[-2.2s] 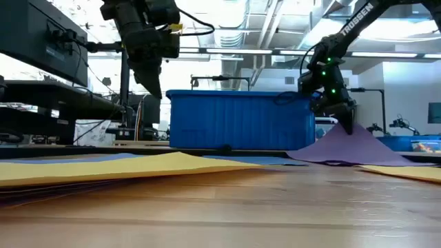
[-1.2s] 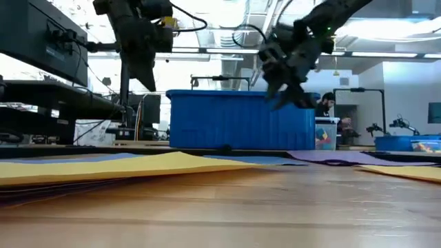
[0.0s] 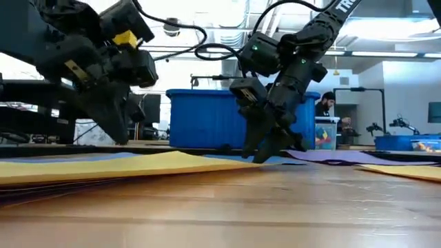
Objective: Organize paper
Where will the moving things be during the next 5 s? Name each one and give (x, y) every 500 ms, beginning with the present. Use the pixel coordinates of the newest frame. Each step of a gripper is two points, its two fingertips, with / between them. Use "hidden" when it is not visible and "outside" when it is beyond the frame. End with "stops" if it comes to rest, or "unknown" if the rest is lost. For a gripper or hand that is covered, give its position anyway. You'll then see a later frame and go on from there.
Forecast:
yellow paper sheet: (114, 167) (128, 167) (145, 167) (220, 148) (367, 131) (401, 152) (407, 156) (407, 156) (408, 156) (412, 169) (411, 172)
left gripper: (123, 144)/(126, 142) (123, 161)/(127, 159) (128, 165)/(132, 164) (125, 129)/(130, 127) (121, 95)/(131, 94) (115, 96)/(141, 93) (116, 95)/(142, 93) (119, 95)/(142, 94) (133, 99)/(138, 96) (131, 101)/(136, 99) (130, 101)/(134, 99)
right gripper: (244, 158)/(255, 163) (235, 149)/(242, 153) (224, 137)/(227, 139) (285, 101)/(289, 103) (415, 50)/(422, 51) (438, 124)/(440, 127) (440, 131)/(440, 134) (440, 131)/(440, 133) (440, 130)/(440, 132) (359, 125)/(366, 119) (331, 154)/(337, 154)

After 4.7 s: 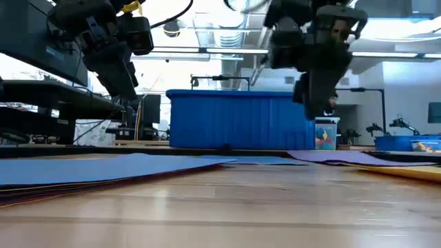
blue paper sheet: (95, 169) (95, 169) (95, 169) (95, 169) (95, 169) (91, 168) (77, 165) (76, 165) hidden hidden hidden
stack of multicolored paper: (90, 180) (90, 180) (90, 180) (90, 180) (90, 180) (90, 180) (90, 176) (89, 174) (88, 167) (89, 173) (89, 179)
left gripper: (131, 101)/(136, 99) (129, 101)/(134, 99) (130, 99)/(135, 97) (128, 102)/(133, 100) (117, 127)/(121, 125) (107, 147)/(112, 145) (109, 145)/(113, 143) (118, 139)/(123, 137) (127, 137)/(131, 135) (133, 145)/(138, 143) (140, 154)/(144, 151)
right gripper: (308, 118)/(316, 118) (347, 177)/(352, 178) (353, 161)/(358, 161) (342, 147)/(349, 150) (264, 145)/(278, 161) (198, 140)/(216, 164) (184, 126)/(195, 144) (183, 123)/(189, 132) (182, 100)/(185, 103) (191, 93)/(198, 103) (200, 86)/(211, 103)

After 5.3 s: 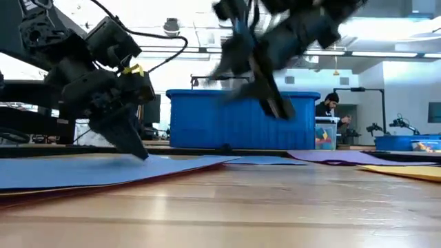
blue paper sheet: (95, 171) (95, 170) (96, 169) (101, 170) (108, 172) (109, 172) (113, 173) (140, 186) (150, 193) (148, 193) (183, 186)
stack of multicolored paper: (90, 183) (90, 183) (90, 183) (92, 184) (95, 186) (95, 186) (97, 186) (107, 183) (110, 179) stops
left gripper: (143, 159)/(147, 156) (108, 156)/(113, 154) (85, 156)/(90, 155) (84, 159)/(89, 157) (90, 158)/(95, 156) (97, 158)/(102, 157) (99, 161)/(104, 160) (101, 163)/(105, 162) (136, 116)/(141, 114) (155, 129)/(160, 127) (167, 139)/(172, 137)
right gripper: (205, 81)/(219, 103) (158, 96)/(171, 113) (139, 126)/(151, 138) (159, 158)/(170, 167) (168, 160)/(179, 169) (170, 160)/(181, 169) (175, 160)/(186, 169) (211, 164)/(222, 173) (277, 100)/(288, 107) (290, 134)/(302, 149) (291, 140)/(301, 152)

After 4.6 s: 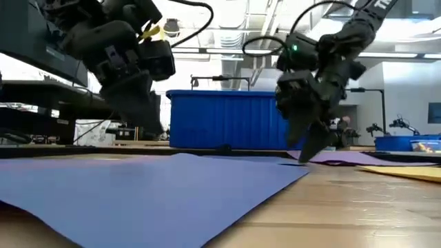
blue paper sheet: (148, 193) (191, 184) (234, 176) (251, 167) (251, 158) (251, 149) (251, 149) (252, 156) stops
left gripper: (158, 135)/(163, 133) (169, 140)/(174, 138) (181, 145)/(186, 142) (175, 135)/(179, 133) (157, 116)/(162, 113) (140, 97)/(144, 94) (133, 89)/(137, 87) (134, 89)/(137, 87) (141, 96)/(145, 94) (154, 108)/(157, 106) (167, 120)/(170, 118)
right gripper: (289, 147)/(302, 163) (291, 138)/(300, 149) (293, 130)/(299, 135) (287, 129)/(291, 130) (274, 132)/(278, 133) (262, 135)/(265, 136) (256, 134)/(260, 135) (255, 130)/(260, 133) (249, 112)/(254, 115) (240, 84)/(244, 86) (231, 55)/(234, 58)

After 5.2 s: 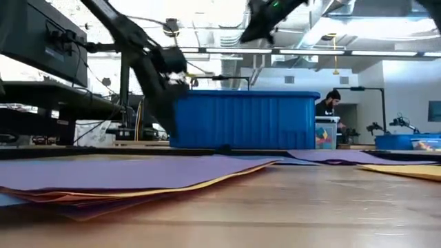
blue paper sheet: (252, 159) (252, 159) (253, 159) (263, 158) (266, 158) (263, 159) (262, 160) (262, 160) (261, 160) (259, 159) (257, 159)
left gripper: (173, 138)/(176, 136) (189, 156)/(193, 155) (191, 158)/(194, 157) (205, 155)/(209, 154) (204, 147)/(208, 145) (194, 135)/(197, 134) (187, 117)/(190, 116) (186, 106)/(189, 105) (185, 105)/(187, 104) stops
right gripper: (239, 41)/(242, 43) (260, 24)/(263, 26) (262, 29)/(265, 31) (263, 30)/(266, 32) (266, 51)/(269, 53) (270, 86)/(273, 88) (283, 121)/(286, 123) (313, 140)/(317, 141) (323, 154)/(327, 155) (321, 162)/(325, 163) (317, 165)/(321, 166)

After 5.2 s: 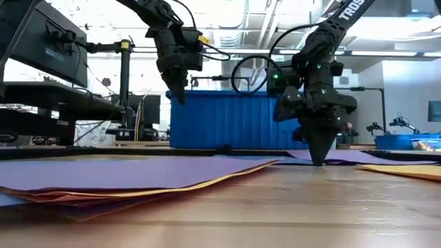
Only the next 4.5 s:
left gripper: (182, 105)/(185, 104) (181, 103)/(184, 101) (180, 100)/(183, 99) (175, 99)/(177, 98) (162, 107)/(165, 106) (157, 113)/(159, 112) (157, 114)/(160, 113) (160, 116)/(162, 115) (173, 129)/(175, 128) (185, 142)/(188, 140)
right gripper: (316, 165)/(320, 165) (308, 155)/(312, 155) (301, 145)/(305, 145) (299, 145)/(303, 146) (307, 157)/(311, 157) (313, 163)/(316, 164) (314, 163)/(317, 164) (305, 154)/(308, 155) (287, 145)/(290, 146) (270, 136)/(273, 137)

